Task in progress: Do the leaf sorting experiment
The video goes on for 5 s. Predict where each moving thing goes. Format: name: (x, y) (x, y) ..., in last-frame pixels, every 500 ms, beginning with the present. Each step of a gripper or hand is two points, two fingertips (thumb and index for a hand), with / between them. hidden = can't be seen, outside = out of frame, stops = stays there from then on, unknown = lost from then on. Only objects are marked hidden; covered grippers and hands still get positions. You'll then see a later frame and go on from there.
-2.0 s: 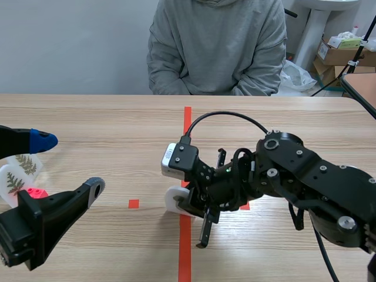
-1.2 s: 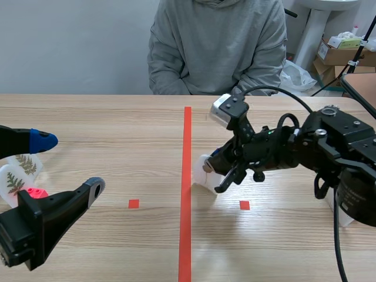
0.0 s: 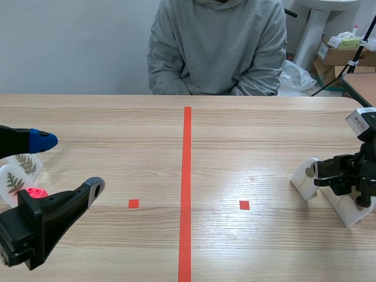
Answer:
large white card with broad brown leaf: (349, 197) (355, 197) stops
robot's right gripper: (313, 165)/(315, 165) (311, 167)/(324, 166) (307, 166)/(326, 164) (318, 135)/(335, 134) (358, 88)/outside (354, 89)/outside (351, 90)/outside (351, 96)/outside (360, 91)/outside (375, 119)/outside outside

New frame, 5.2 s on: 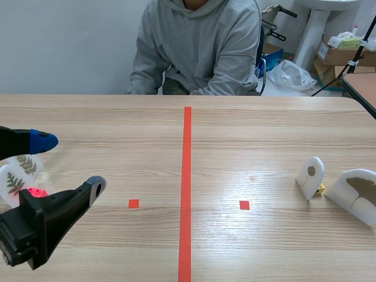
white card with branching leaf and blue brick: hidden hidden hidden (184, 57) (199, 83) (185, 166) (186, 177) stops
hand on the left: outside outside outside (173, 64)/(175, 71) (182, 86)/(186, 90) (163, 165)/(165, 177) (166, 168)/(163, 183) (180, 124)/(157, 144) (198, 64)/(199, 69) outside outside
hand on the right: outside outside outside (190, 59)/(186, 59) (215, 80)/(209, 85) (210, 159)/(207, 168) (208, 155)/(212, 165) (206, 86)/(230, 105) (222, 54)/(211, 65) outside outside
robot's left gripper: (59, 143)/(101, 177) (59, 143)/(102, 175) (59, 142)/(102, 175) (59, 141)/(102, 173) (59, 140)/(102, 173) (59, 140)/(101, 173) (59, 140)/(101, 173) (59, 140)/(101, 173) (58, 137)/(101, 172) (75, 145)/(104, 183) (109, 163)/(130, 199)
robot's right gripper: outside outside outside (348, 126)/outside (292, 174)/(317, 143) (302, 141)/(340, 121) (301, 132)/(340, 111) (301, 132)/(340, 111) (301, 132)/(339, 112) (300, 132)/(339, 112) (297, 136)/(334, 114)

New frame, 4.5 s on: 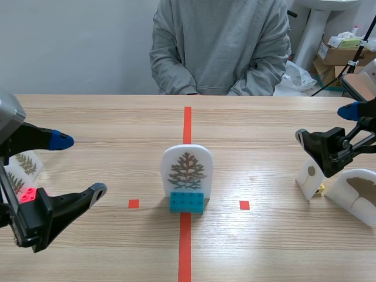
white card with branching leaf and blue brick: (187, 177) (187, 177) (187, 177) (187, 177) (187, 176) (188, 167) (189, 159) (142, 116) (61, 111) (33, 155) (41, 173)
robot's left gripper: (75, 145)/(104, 183) (109, 163)/(130, 199) (145, 163)/(166, 194) (175, 166)/(199, 195) (175, 180)/(191, 200) (181, 184)/(182, 184) (183, 178)/(183, 178) (151, 126)/(151, 126) (68, 127)/(69, 127) (34, 166)/(34, 166) (43, 185)/(45, 185)

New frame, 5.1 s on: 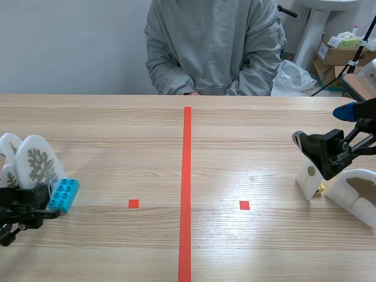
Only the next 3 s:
robot's left gripper: (40, 185)/(49, 185) (31, 185)/(59, 185) (35, 133)/(67, 137) (46, 76)/(86, 99) (79, 103)/(113, 129) (90, 134)/(121, 161) (86, 145)/(116, 171)

